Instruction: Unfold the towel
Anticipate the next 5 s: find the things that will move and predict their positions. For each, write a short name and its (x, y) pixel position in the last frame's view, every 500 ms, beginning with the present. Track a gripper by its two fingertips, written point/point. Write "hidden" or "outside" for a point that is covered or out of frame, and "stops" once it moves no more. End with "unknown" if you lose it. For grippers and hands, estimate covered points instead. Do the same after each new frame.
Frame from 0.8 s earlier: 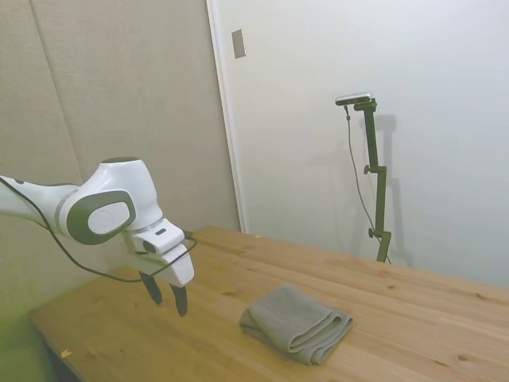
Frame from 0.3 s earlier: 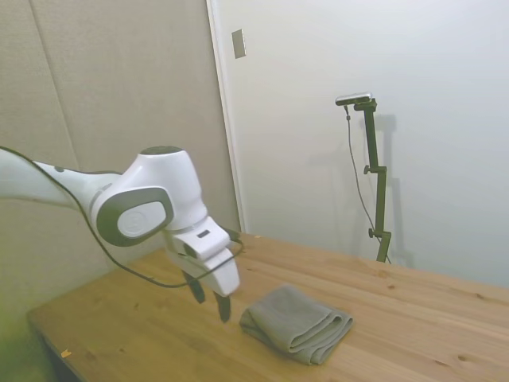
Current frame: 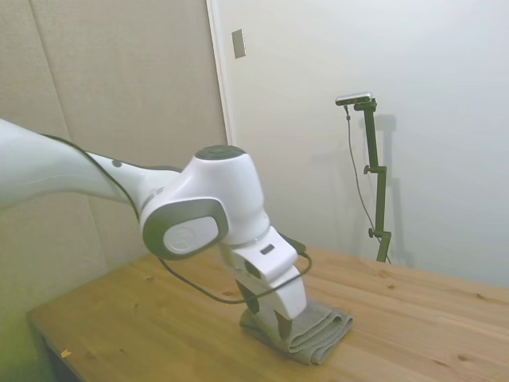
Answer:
gray towel: (296, 324) (296, 324) (296, 324) (296, 324) (296, 324) (296, 324) (295, 325) (292, 322) (282, 314) (272, 311) (267, 314)
gripper: (283, 334)/(255, 310) (320, 369)/(292, 333) (306, 360)/(280, 325) (297, 351)/(271, 318) (294, 353)/(268, 320) (289, 346)/(272, 324) (286, 336)/(281, 330) (274, 295)/(274, 295) (238, 259)/(238, 259) (211, 271)/(211, 271) (210, 279)/(206, 277)

